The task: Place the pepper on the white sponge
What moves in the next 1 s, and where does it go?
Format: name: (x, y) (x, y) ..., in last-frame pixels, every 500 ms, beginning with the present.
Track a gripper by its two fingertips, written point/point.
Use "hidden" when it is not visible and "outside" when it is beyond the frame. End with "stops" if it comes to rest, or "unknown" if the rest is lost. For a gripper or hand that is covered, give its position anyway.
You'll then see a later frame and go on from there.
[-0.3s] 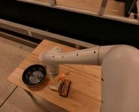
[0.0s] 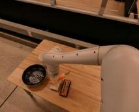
orange pepper: (59, 78) (60, 78) (63, 79)
robot gripper: (56, 83)/(57, 80) (55, 84)/(58, 80) (56, 86)/(57, 78)

